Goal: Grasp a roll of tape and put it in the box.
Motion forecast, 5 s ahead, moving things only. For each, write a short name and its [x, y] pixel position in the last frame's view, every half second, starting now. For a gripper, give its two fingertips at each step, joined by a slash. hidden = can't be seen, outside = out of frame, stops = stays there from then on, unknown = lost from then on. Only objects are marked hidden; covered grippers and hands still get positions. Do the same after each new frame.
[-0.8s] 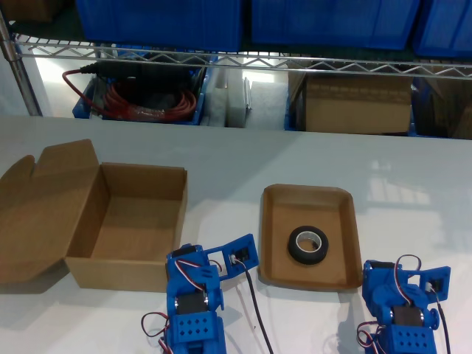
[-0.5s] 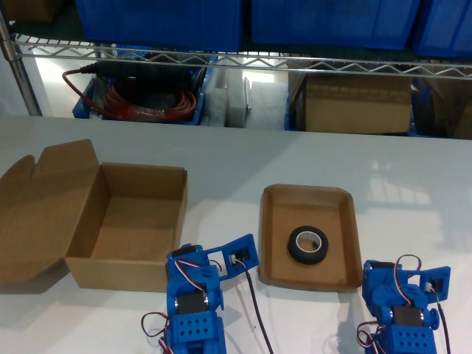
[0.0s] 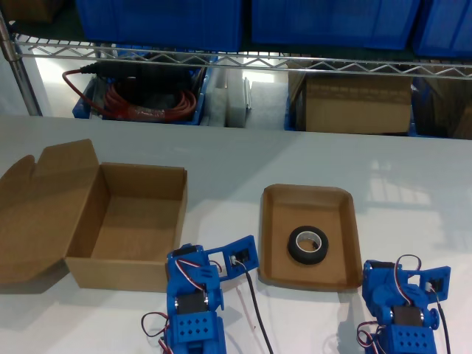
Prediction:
black tape roll: [308, 245] [308, 245] [308, 245] [308, 245] [308, 239] [283, 219] [178, 175] [151, 216] [136, 239] stops
left gripper: [201, 274]/[193, 277] [246, 248]/[233, 244] [291, 241]/[273, 230] [309, 246]/[291, 232] [309, 241]/[294, 228] [283, 221]/[269, 211] [182, 173]/[162, 175] [163, 200]/[141, 206] [174, 221]/[154, 227] [207, 250]/[195, 253] [218, 275]/[209, 277]

